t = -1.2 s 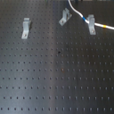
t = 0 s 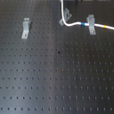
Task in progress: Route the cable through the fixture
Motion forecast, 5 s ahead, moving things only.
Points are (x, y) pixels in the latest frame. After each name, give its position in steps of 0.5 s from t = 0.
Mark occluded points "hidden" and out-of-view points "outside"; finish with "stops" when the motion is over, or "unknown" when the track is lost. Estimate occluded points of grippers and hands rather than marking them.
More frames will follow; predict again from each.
white cable with colored bands: (80, 23) (81, 24) (82, 24) (83, 25) (83, 26) (83, 26) (83, 25) (83, 24) (83, 23) (83, 22) (82, 23)

